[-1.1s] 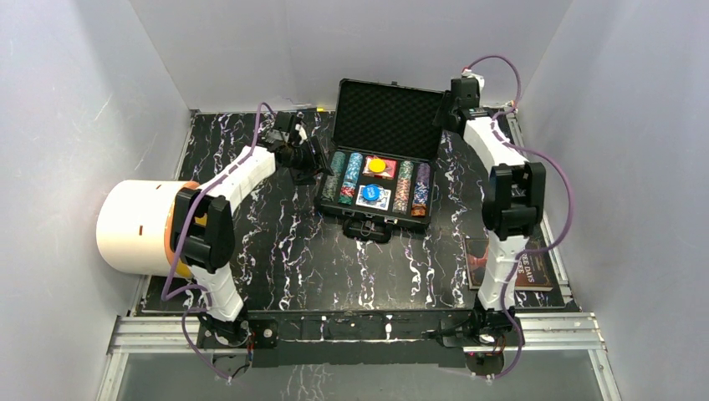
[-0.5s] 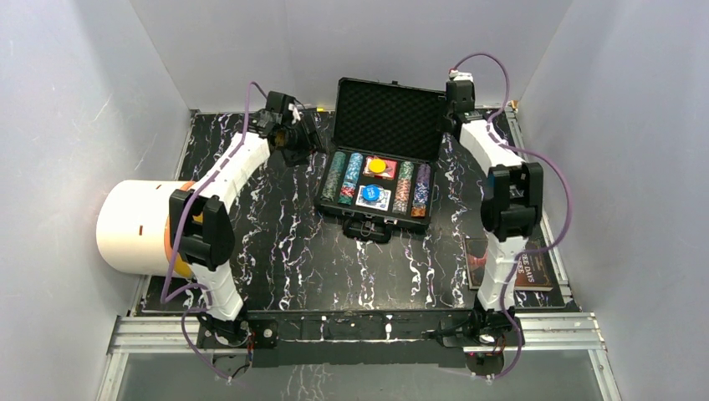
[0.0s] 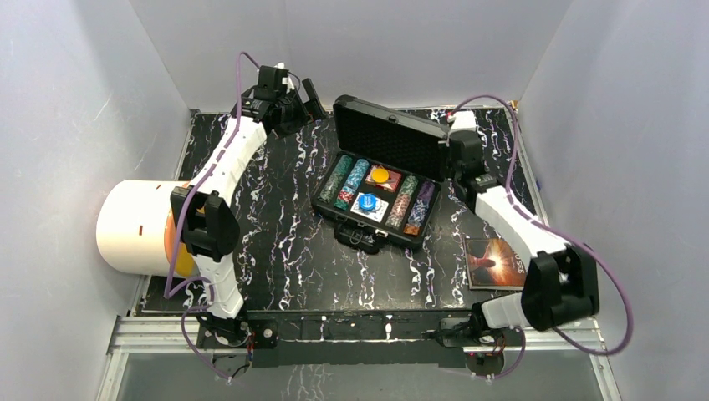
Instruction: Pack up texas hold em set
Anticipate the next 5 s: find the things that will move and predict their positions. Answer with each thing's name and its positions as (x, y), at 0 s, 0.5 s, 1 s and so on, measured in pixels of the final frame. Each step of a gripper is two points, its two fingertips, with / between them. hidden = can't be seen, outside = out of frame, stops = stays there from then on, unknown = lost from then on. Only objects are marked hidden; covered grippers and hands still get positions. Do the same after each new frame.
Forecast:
black poker set case: (380, 174) (375, 188) (372, 200) stops
left gripper: (326, 115)/(306, 125) (317, 113)/(298, 123) (296, 125)/(276, 139) (307, 169)/(290, 181) (336, 231)/(325, 238) (348, 245)/(338, 254) (358, 236)/(346, 248) (363, 229)/(348, 241) (364, 208)/(346, 222) (330, 172)/(311, 186) (324, 190)/(312, 201)
right gripper: (445, 168)/(452, 175) (429, 180)/(436, 191) (408, 203)/(423, 218) (390, 211)/(407, 224) (377, 214)/(393, 219) (376, 216)/(392, 218) (377, 217)/(393, 219) (378, 217)/(393, 219) (381, 218)/(395, 220) (388, 221)/(402, 223) (345, 235)/(359, 244)

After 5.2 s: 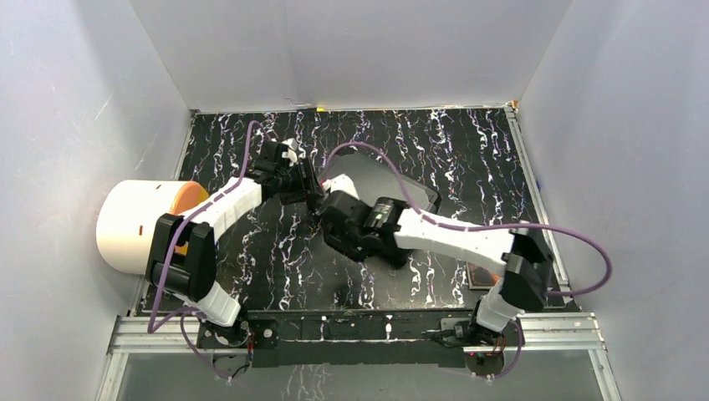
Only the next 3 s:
right gripper: (329, 240)/(343, 251) (326, 244)/(338, 252) (325, 246)/(336, 253) (326, 250)/(337, 256) (326, 256)/(338, 261) (326, 261)/(338, 264) (329, 241)/(341, 249)

